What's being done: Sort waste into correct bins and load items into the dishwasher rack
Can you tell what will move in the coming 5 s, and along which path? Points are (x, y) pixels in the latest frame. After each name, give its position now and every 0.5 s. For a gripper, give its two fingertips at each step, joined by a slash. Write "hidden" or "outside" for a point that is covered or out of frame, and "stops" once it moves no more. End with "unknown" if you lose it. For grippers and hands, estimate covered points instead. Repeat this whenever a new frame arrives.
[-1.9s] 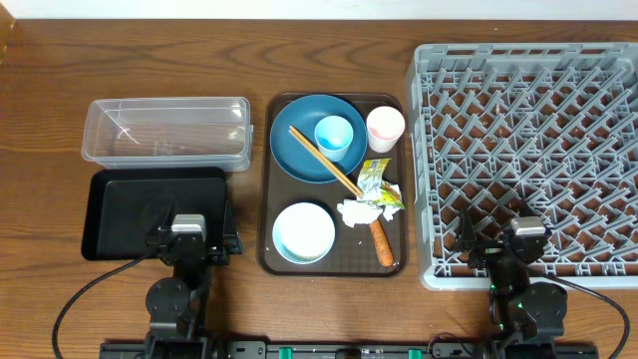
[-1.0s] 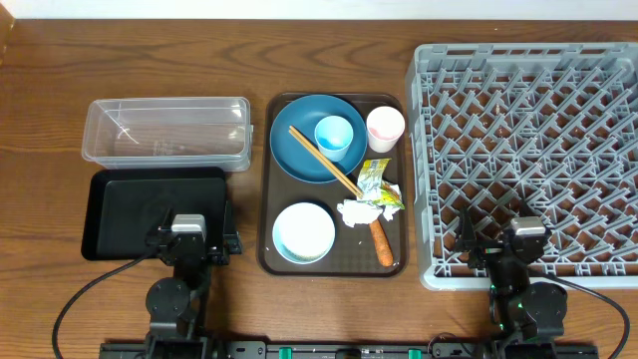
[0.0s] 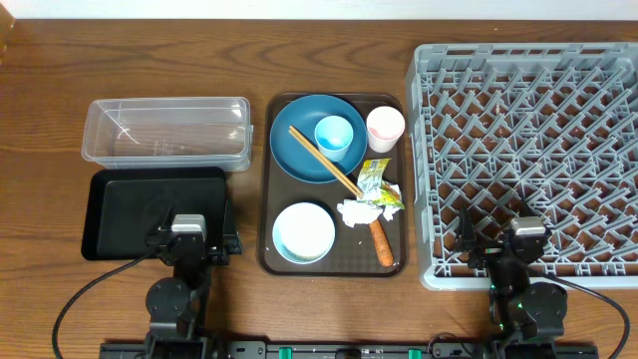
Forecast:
robot's left gripper: (174, 204)/(227, 203) (174, 204)/(227, 203) (174, 204)/(227, 203) (210, 203)/(258, 214) (189, 200)/(246, 223) (208, 188)/(260, 186) (227, 216)/(246, 211) (211, 241)/(252, 223) (242, 225)/(264, 218) (316, 226)/(344, 226) (323, 229)/(350, 229)

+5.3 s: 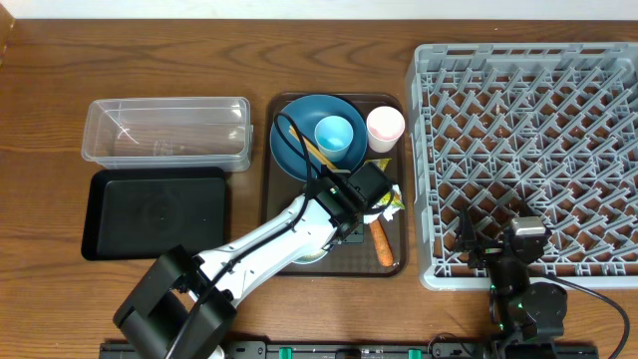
light blue bowl: (303, 232) (303, 232) (303, 232) (302, 232) (301, 232) (300, 230) (292, 221) (279, 212) hidden (150, 200) (142, 198)
white rice: (305, 231) (305, 231) (305, 231) hidden hidden hidden hidden hidden hidden (149, 205) (142, 209)
robot's left gripper: (320, 229)/(346, 229) (320, 228)/(346, 228) (316, 233)/(341, 232) (322, 232)/(335, 231) (327, 232)/(329, 232) (326, 233)/(328, 233) (327, 218)/(329, 218) (287, 205)/(288, 205) (211, 189)/(212, 188) (156, 177)/(157, 176) (148, 188)/(149, 187)

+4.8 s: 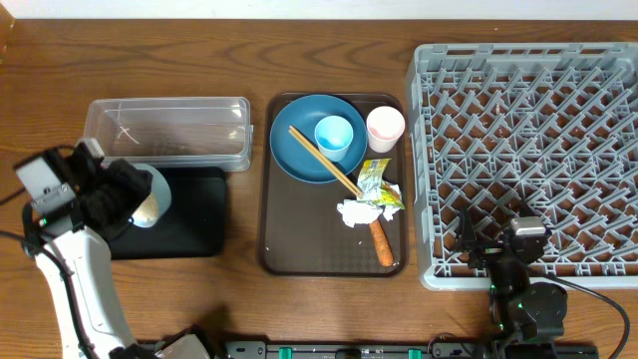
light blue bowl: (143, 195) (141, 202) (137, 193) (143, 186) (147, 186) (150, 184) (154, 182) (135, 187) (129, 191) stops
white rice: (142, 205) (142, 214) (141, 224) (147, 227) stops
robot's left gripper: (148, 176)/(149, 175) (138, 187)/(138, 186) (133, 177)/(133, 177) (136, 175)/(136, 174) (139, 175)/(139, 174) (142, 173)/(142, 173) (144, 174)/(144, 173) (125, 180)/(125, 180) (114, 187)/(113, 187) stops

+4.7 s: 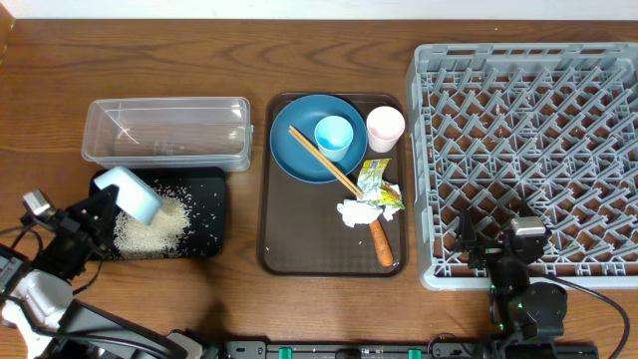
light blue bowl: (129, 195) (131, 195) (134, 195) (151, 192) (199, 186) (246, 197) (279, 222) (294, 230) stops
robot's left gripper: (115, 188)/(115, 187) (117, 188)/(116, 187) (120, 187)/(120, 186) (138, 181)/(138, 180) (182, 165)/(182, 164) (266, 189)/(267, 188) (302, 220)/(303, 220) (319, 229)/(320, 229) (309, 226)/(329, 226) (322, 201)/(345, 201) (354, 228)/(378, 228)

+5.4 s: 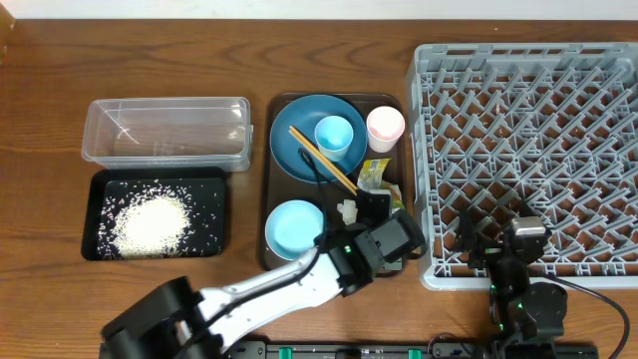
small crumpled white tissue: (352, 212) (352, 212) (352, 212) (352, 212) (352, 212) (352, 212) (352, 212) (349, 213) (341, 215) stops
yellow-green snack wrapper: (378, 185) (378, 185) (378, 185) (378, 185) (378, 185) (378, 185) (378, 185) (375, 186) (367, 188) stops
robot's left gripper: (371, 239)/(396, 240) (363, 236)/(391, 236) (357, 239)/(395, 238) (355, 242)/(400, 242) (368, 244)/(385, 244) (364, 247)/(382, 247) (368, 248)/(378, 248) (364, 250)/(375, 250) (339, 233)/(351, 232) (225, 204)/(235, 198) (153, 218)/(160, 209)

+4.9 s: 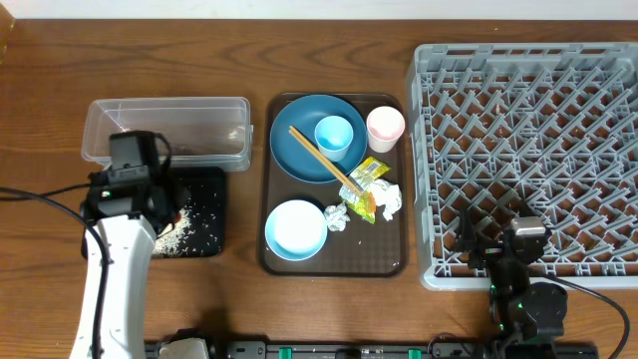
orange carrot: (155, 206) (146, 224) (151, 232) (151, 232) hidden (151, 232) stops
robot's left gripper: (158, 212)/(165, 202) (149, 235)/(156, 226) (145, 242)/(159, 222) (180, 223)/(199, 205) (256, 224)/(282, 218) (324, 226)/(352, 229) (321, 219)/(348, 222) (334, 215)/(335, 215) (317, 180)/(319, 180) (210, 123)/(211, 122) (181, 136)/(184, 134)

